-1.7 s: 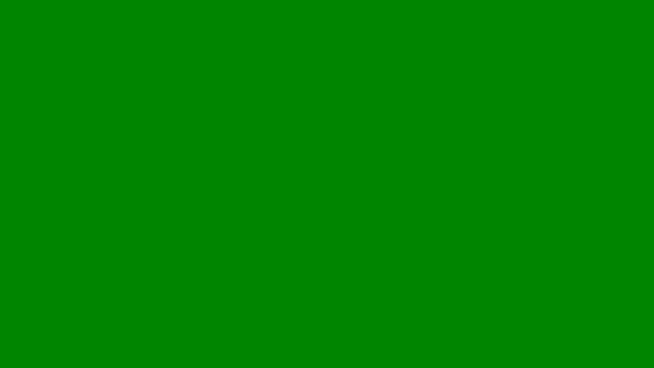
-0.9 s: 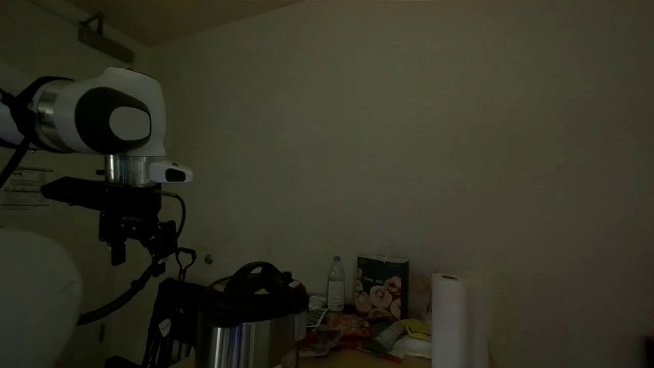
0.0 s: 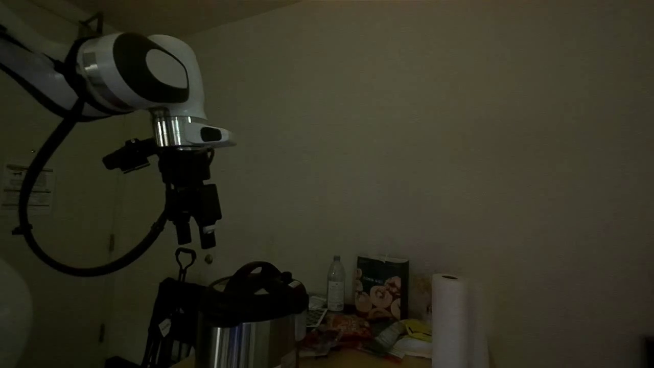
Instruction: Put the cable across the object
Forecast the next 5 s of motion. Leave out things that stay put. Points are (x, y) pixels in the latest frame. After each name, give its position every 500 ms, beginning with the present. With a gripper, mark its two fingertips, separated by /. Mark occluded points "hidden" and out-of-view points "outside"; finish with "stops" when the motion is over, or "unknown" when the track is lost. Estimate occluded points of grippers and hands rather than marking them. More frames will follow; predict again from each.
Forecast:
gripper: (209, 248)/(187, 244) (211, 249)/(188, 246) (237, 254)/(201, 251) (244, 256)/(208, 252) (269, 255)/(230, 256) (317, 255)/(275, 266) (320, 257)/(278, 268) (355, 260)/(309, 273) (384, 272)/(339, 283) (384, 272)/(339, 283) (401, 283)/(360, 292)

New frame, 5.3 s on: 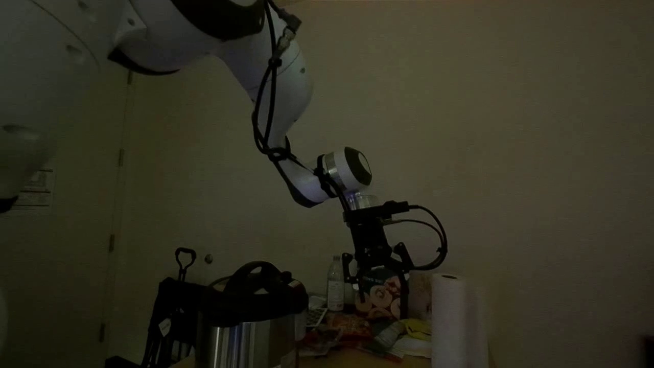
gripper: (406, 296)/(367, 305) (409, 299)/(370, 308) (426, 325)/(390, 335) (436, 334)/(402, 344) (437, 338)/(403, 348) (444, 349)/(414, 358) (447, 353)/(415, 361) outside outside outside outside

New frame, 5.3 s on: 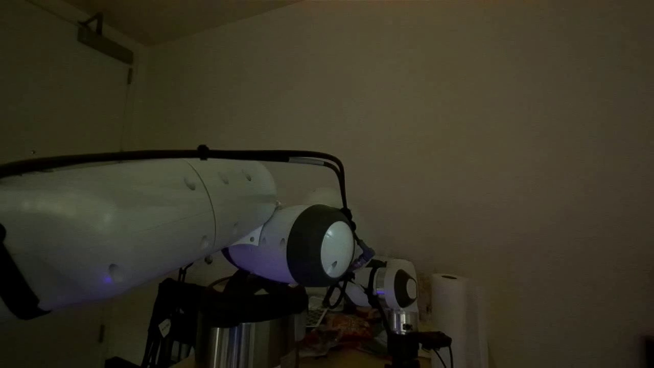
gripper: outside outside outside outside outside outside outside outside outside outside (386, 322)/(383, 324)

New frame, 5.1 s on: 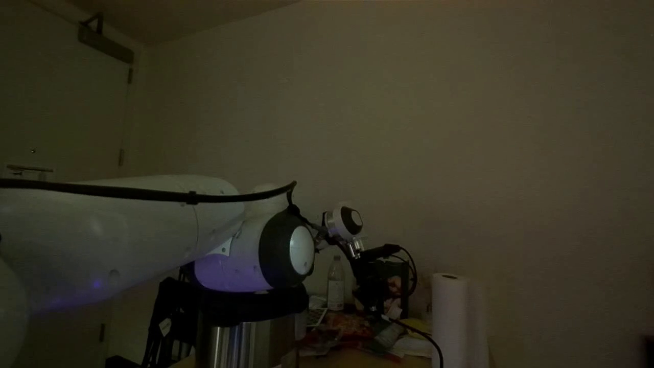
black power cable: (423, 336) (412, 327) (401, 317) (390, 308) (379, 302) (348, 289) (333, 287) (320, 288) (306, 290) (300, 289) (297, 290)
gripper: (382, 318)/(379, 319) (376, 310)/(374, 312) (355, 272)/(352, 273) (348, 264)/(345, 266) (345, 255)/(343, 257) (305, 228)/(303, 230) (299, 231)/(296, 233) (269, 239)/(267, 241) (264, 240)/(262, 242) (243, 239)/(241, 242) (235, 251)/(232, 253)

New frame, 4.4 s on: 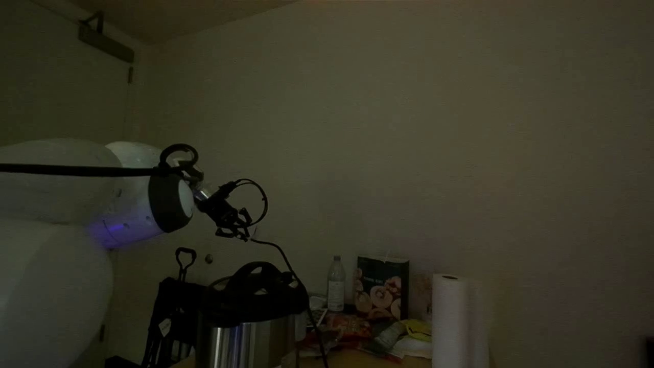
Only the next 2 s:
gripper: (248, 238)/(246, 241) (235, 247)/(232, 250) (238, 264)/(235, 266) (239, 269)/(231, 274) (247, 253)/(231, 267)

